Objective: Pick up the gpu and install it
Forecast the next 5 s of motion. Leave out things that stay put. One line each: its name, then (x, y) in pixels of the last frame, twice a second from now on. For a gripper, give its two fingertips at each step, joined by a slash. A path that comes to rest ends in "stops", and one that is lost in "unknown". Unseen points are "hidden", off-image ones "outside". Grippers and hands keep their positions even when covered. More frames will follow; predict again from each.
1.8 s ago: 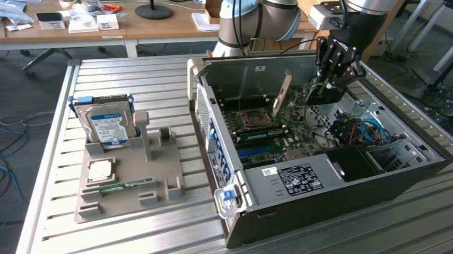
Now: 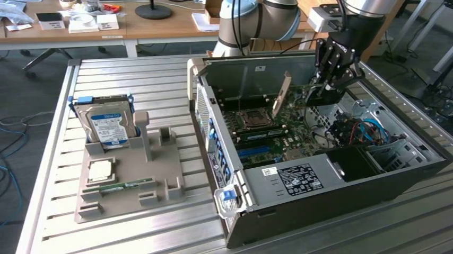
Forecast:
graphics card with metal bracket: (309, 96) (309, 96) (309, 97) (309, 97) (309, 97) (307, 98) (304, 99) (301, 100) (297, 100) (295, 101) (294, 101)
gripper: (320, 88)/(323, 93) (320, 88)/(323, 93) (319, 88)/(323, 94) (319, 89)/(323, 94) (319, 89)/(323, 94) (317, 89)/(321, 95) (314, 90)/(318, 95) (311, 91)/(315, 96) (308, 92)/(311, 97) stops

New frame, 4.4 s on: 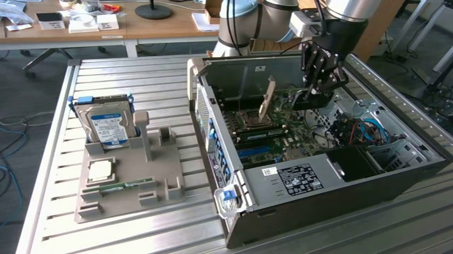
graphics card with metal bracket: (295, 101) (294, 101) (293, 102) (291, 102) (290, 103) (288, 103) (287, 104) stops
gripper: (306, 92)/(310, 97) (306, 92)/(309, 97) (303, 93)/(307, 98) (300, 93)/(303, 99) (300, 93)/(303, 99) (299, 94)/(302, 100) (299, 95)/(302, 101) stops

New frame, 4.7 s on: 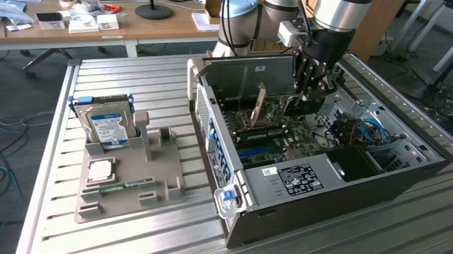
graphics card with metal bracket: (286, 107) (286, 107) (286, 108) (285, 109) (285, 109) (285, 109) (283, 110) (282, 110) (281, 112) (280, 114) (279, 116)
gripper: (297, 98)/(301, 104) (297, 98)/(301, 104) (297, 99)/(300, 105) (297, 100)/(300, 105) (297, 100)/(300, 105) (297, 100)/(300, 105) (296, 100)/(299, 106) (294, 101)/(297, 107) (292, 104)/(295, 109) (291, 106)/(294, 111) (291, 107)/(294, 113)

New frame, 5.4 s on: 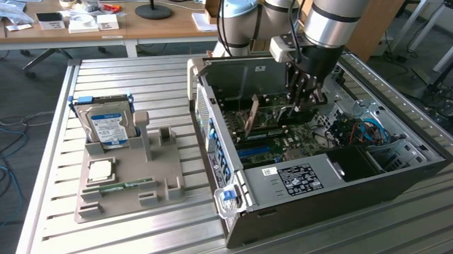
graphics card with metal bracket: (279, 117) (278, 119) (278, 120) (277, 121) (276, 121) (276, 122) (276, 123) (276, 123) stops
gripper: (290, 109)/(294, 114) (289, 110)/(293, 115) (288, 111)/(292, 116) (287, 111)/(291, 117) (287, 112)/(291, 117) (287, 112)/(290, 118) (287, 112)/(290, 118) (286, 113)/(290, 119) stops

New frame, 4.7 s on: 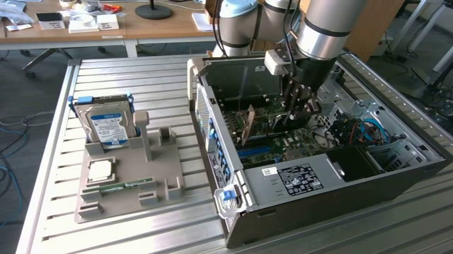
graphics card with metal bracket: (275, 126) (274, 127) (272, 128) (271, 129) (270, 131) (268, 132) (267, 133) (265, 135) (264, 136) (262, 137) (261, 138)
gripper: (285, 116)/(289, 122) (285, 117)/(288, 122) (283, 118)/(286, 123) (282, 119)/(285, 125) (281, 121)/(284, 127) (280, 122)/(283, 128) (278, 123)/(281, 129) (276, 124)/(279, 130) (275, 126)/(278, 132) (272, 128)/(275, 133) (270, 129)/(273, 135)

